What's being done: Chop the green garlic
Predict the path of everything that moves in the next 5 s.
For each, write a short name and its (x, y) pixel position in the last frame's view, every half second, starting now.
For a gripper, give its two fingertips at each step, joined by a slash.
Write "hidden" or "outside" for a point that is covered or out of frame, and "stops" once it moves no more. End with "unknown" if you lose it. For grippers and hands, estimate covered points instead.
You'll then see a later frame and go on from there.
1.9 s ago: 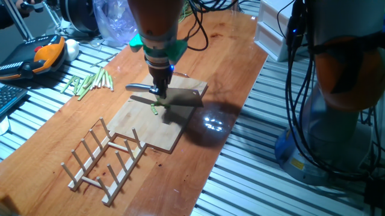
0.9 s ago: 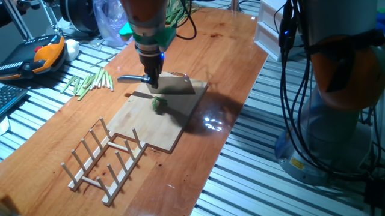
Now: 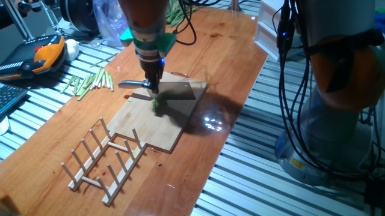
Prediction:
steel cleaver: (162, 89) (164, 85) (166, 82) (166, 81) (164, 82) (159, 81) (157, 76) (155, 72) stops
gripper: (154, 92)/(154, 92) (155, 89)/(156, 89) (158, 85)/(158, 85) (158, 84)/(158, 84) (155, 88)/(156, 88) (151, 87)/(151, 87) (148, 83)/(148, 83) (146, 78)/(146, 78) stops

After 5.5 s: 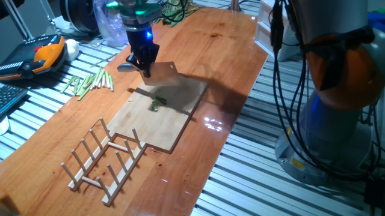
steel cleaver: (155, 73) (154, 77) (155, 81) (158, 83) (161, 85) (162, 86) (165, 88) (164, 89) (163, 89) (161, 89) (157, 88)
gripper: (146, 76)/(147, 76) (146, 76)/(146, 76) (147, 76)/(147, 76) (148, 77)/(149, 77) (151, 82)/(152, 82) (153, 84)/(153, 84) (157, 84)/(157, 84) (157, 85)/(158, 84) (157, 85)/(158, 84) (157, 85)/(157, 85) (154, 85)/(154, 85)

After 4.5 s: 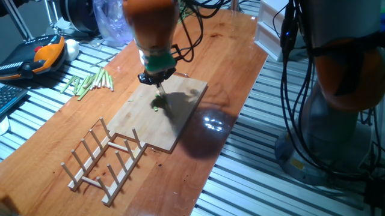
steel cleaver: (161, 89) (157, 88) (153, 89) (153, 88) (152, 84) (151, 82) (150, 77) (151, 75) (151, 73) (151, 72) (147, 76)
dark green garlic piece: (161, 100) (158, 100) (153, 101) stops
gripper: (157, 85)/(157, 85) (154, 85)/(154, 85) (150, 85)/(150, 85) (150, 81)/(150, 81) (145, 80)/(145, 80) (143, 78)/(143, 78) (142, 76)/(142, 76) (142, 76)/(142, 76) (141, 76)/(142, 76) (142, 77)/(142, 76) (138, 81)/(138, 81)

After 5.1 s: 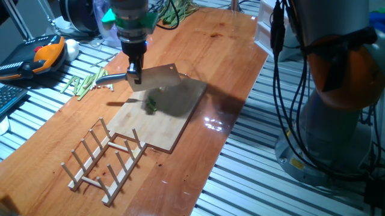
steel cleaver: (146, 77) (149, 80) (151, 82) (154, 84) (157, 86) (157, 88) (158, 89) (155, 87) (152, 84) (152, 87) (152, 91)
gripper: (137, 82)/(137, 82) (139, 84)/(139, 84) (142, 87)/(143, 87) (146, 89)/(146, 89) (148, 91)/(148, 91) (149, 93)/(149, 93) (150, 94)/(150, 94) (148, 92)/(149, 92) (144, 89)/(144, 89) (147, 93)/(147, 93) (145, 96)/(146, 95)

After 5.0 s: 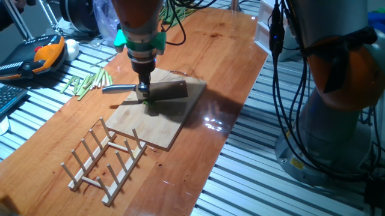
steel cleaver: (152, 91) (151, 89) (150, 88) (149, 87) (146, 90) (144, 93) (145, 97) (145, 97) (144, 91) stops
gripper: (145, 96)/(146, 95) (141, 97)/(141, 97) (140, 92)/(140, 92) (141, 92)/(141, 92) (139, 88)/(140, 88) (137, 97)/(137, 96) (138, 100)/(138, 99) (139, 103)/(139, 103) (138, 96)/(138, 95) (138, 96)/(138, 96) (138, 99)/(139, 99)

